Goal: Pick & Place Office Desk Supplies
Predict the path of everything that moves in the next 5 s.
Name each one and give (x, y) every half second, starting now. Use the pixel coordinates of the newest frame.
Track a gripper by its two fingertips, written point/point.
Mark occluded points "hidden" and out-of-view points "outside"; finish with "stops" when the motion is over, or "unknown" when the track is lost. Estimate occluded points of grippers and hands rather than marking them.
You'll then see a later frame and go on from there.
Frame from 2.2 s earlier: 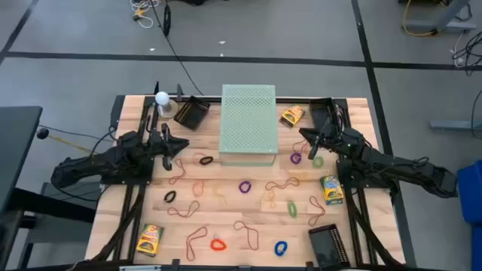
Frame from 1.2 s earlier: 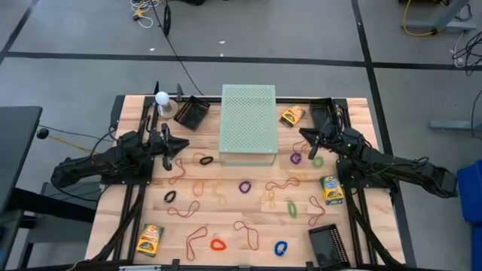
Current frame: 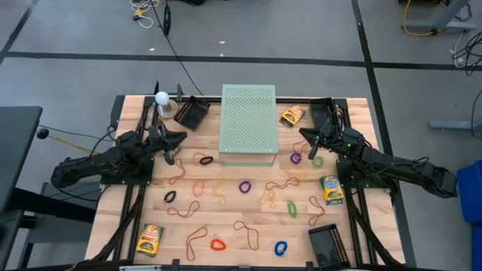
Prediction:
black plastic basket: (192, 113) (192, 113) (192, 113) (192, 113) (192, 113) (192, 113) (192, 113) (192, 112) (200, 74) (233, 75) (246, 87)
robot's left gripper: (187, 132)/(188, 135) (168, 111)/(169, 113) (156, 102)/(157, 103) (173, 110)/(173, 110) (196, 127)/(197, 128) (203, 125)/(205, 126) (198, 121)/(204, 124) (198, 124)/(199, 124) (200, 87)/(201, 88) (230, 92)/(230, 92) (238, 98)/(238, 98)
robot's right gripper: (299, 131)/(300, 129) (299, 131)/(300, 129) (299, 130)/(300, 128) (308, 115)/(309, 114) (318, 105)/(318, 105) (309, 110)/(309, 110) (297, 111)/(298, 110) stops

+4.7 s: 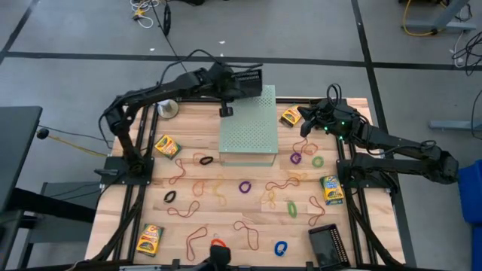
robot's left gripper: (237, 96)/(237, 96) (238, 99)/(238, 100) (239, 95)/(239, 99) (242, 96)/(243, 100) (246, 98)/(246, 99) (246, 99)/(247, 100) (244, 92)/(244, 97) (232, 113)/(232, 113) (213, 130)/(213, 130) (212, 135)/(212, 135) (211, 130)/(212, 130)
robot's right gripper: (298, 108)/(298, 108) (298, 108)/(298, 108) (298, 108)/(298, 108) (298, 108)/(298, 108) (298, 108)/(298, 108) (298, 108)/(298, 108) (297, 106)/(298, 106) (293, 120)/(293, 120) (299, 162)/(300, 162) (299, 171)/(300, 170) (315, 128)/(316, 128)

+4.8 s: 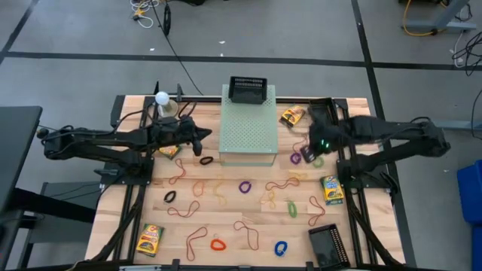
black plastic basket: (324, 114) (324, 114) (321, 114) (317, 114) (313, 115) (291, 125) (267, 127) (261, 124) stops
robot's left gripper: (212, 132)/(212, 132) (211, 130)/(211, 130) (211, 129)/(211, 129) (209, 124)/(209, 124) (205, 116)/(205, 117) (202, 112)/(203, 112) (203, 113)/(203, 113) (203, 113)/(203, 113) (204, 113)/(204, 114) stops
robot's right gripper: (310, 147)/(310, 146) (315, 124)/(316, 124) (312, 125)/(318, 124) (312, 126)/(314, 125) (312, 119)/(313, 119) (278, 140)/(279, 140) (259, 137)/(261, 137) (253, 133)/(260, 132) (270, 114)/(277, 112) (270, 116)/(277, 114) (269, 119)/(276, 119)

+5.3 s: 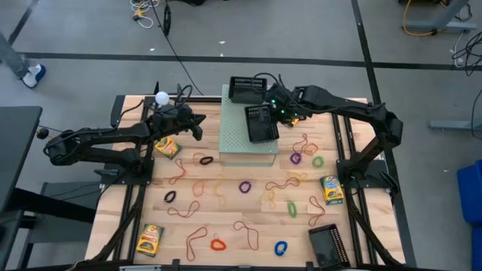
black plastic basket: (328, 247) (328, 247) (328, 247) (328, 247) (328, 247) (328, 247) (328, 247) (328, 247) (328, 247) (327, 249) (273, 225)
robot's left gripper: (206, 116)/(206, 117) (207, 118)/(207, 118) (207, 118)/(207, 118) (207, 117)/(207, 118) (207, 117)/(207, 118) (206, 119)/(206, 119) (215, 146)/(215, 146) (209, 169)/(209, 169) (209, 173)/(209, 173) (209, 174)/(209, 174) (202, 164)/(202, 164)
robot's right gripper: (271, 119)/(275, 119) (274, 122)/(275, 122) (277, 122)/(279, 122) (278, 120)/(279, 120) (275, 121)/(281, 121) (281, 117)/(288, 115) (300, 160)/(301, 159) (318, 202)/(318, 198) (321, 232)/(318, 224) (317, 234)/(317, 233) (278, 208)/(278, 207)

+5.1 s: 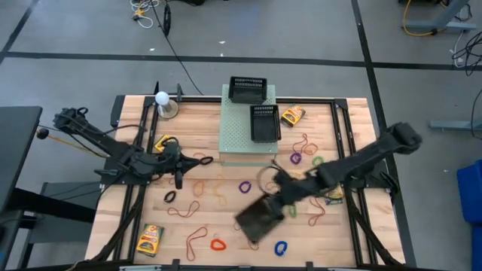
black plastic basket: (259, 219) (224, 207) (217, 204) (216, 204) (216, 204) (216, 204) (215, 205) (214, 202) (214, 194) stops
robot's left gripper: (201, 161)/(201, 161) (194, 158)/(194, 159) (194, 161)/(194, 161) (196, 172)/(196, 172) (203, 183)/(204, 184) (210, 186)/(214, 190) (207, 190)/(209, 193) (207, 192)/(207, 192) (205, 181)/(205, 182) (211, 189)/(211, 189) (204, 183)/(207, 187)
robot's right gripper: (266, 202)/(266, 202) (228, 189)/(229, 189) (226, 189)/(229, 187) (239, 186)/(240, 184) (283, 177)/(283, 177) (294, 172)/(294, 172) (291, 163)/(291, 163) (291, 158)/(291, 158) stops

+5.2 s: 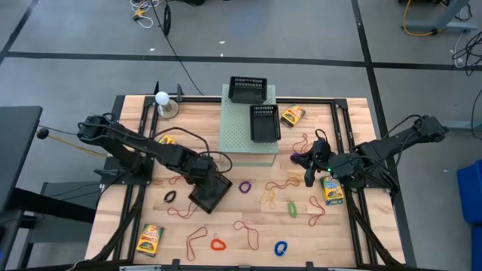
black plastic basket: (210, 193) (209, 194) (208, 189) (209, 165) (215, 130) (220, 123) (224, 122) (227, 123) (230, 124) stops
robot's left gripper: (200, 181)/(204, 186) (199, 185)/(202, 187) (198, 186)/(199, 187) (203, 159)/(204, 159) (205, 135)/(206, 135) (211, 126)/(211, 126) (213, 126)/(213, 126) (216, 126)/(217, 126) (217, 125)/(220, 125) (219, 122)/(222, 122) (218, 118)/(222, 120)

